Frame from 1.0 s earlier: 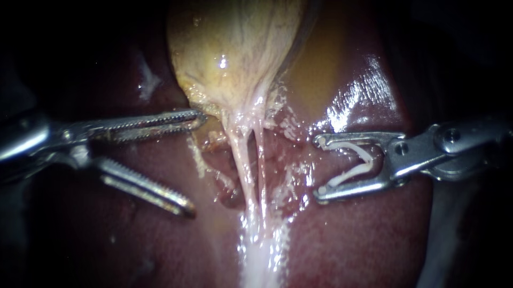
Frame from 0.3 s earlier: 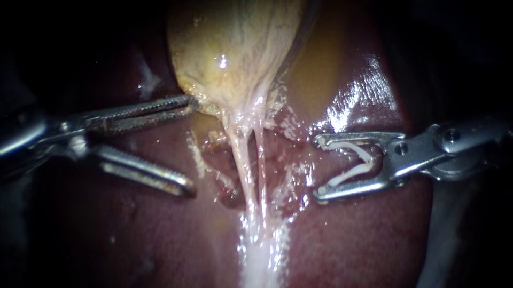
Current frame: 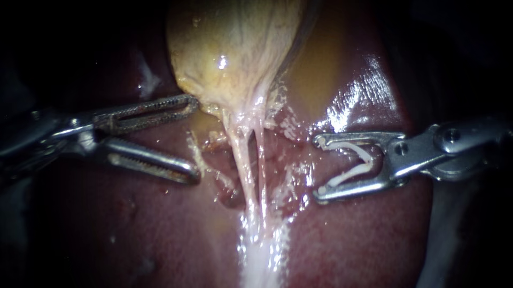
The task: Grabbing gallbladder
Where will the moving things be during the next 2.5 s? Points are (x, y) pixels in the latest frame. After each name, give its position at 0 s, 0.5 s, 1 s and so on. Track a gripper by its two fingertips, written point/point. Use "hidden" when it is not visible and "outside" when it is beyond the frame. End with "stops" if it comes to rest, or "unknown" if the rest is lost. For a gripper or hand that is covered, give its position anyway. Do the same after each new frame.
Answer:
left gripper: (197, 103)/(198, 176) (205, 98)/(216, 153) (220, 88)/(242, 130) (239, 104)/(254, 115) (230, 112)/(237, 120) (222, 121)/(220, 126)

